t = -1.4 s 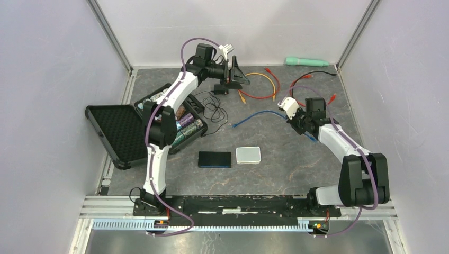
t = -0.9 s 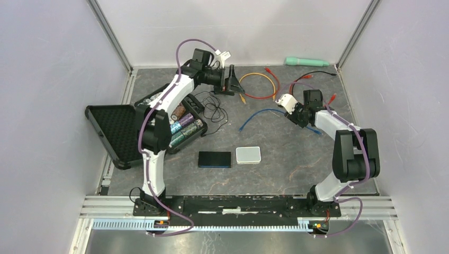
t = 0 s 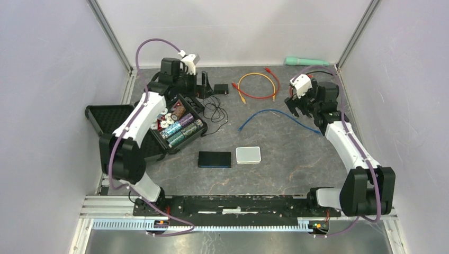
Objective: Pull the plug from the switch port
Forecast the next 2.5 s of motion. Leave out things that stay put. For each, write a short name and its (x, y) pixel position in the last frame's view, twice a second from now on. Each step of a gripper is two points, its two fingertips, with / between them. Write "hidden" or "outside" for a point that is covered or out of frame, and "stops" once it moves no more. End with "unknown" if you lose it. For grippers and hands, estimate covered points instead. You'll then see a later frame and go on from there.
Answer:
robot's left gripper: (198, 91)/(213, 93) (179, 92)/(197, 96) (172, 100)/(191, 105) (167, 106)/(186, 111) stops
robot's right gripper: (290, 106)/(307, 94) (290, 120)/(307, 109) (290, 117)/(308, 105) (294, 122)/(313, 111) stops

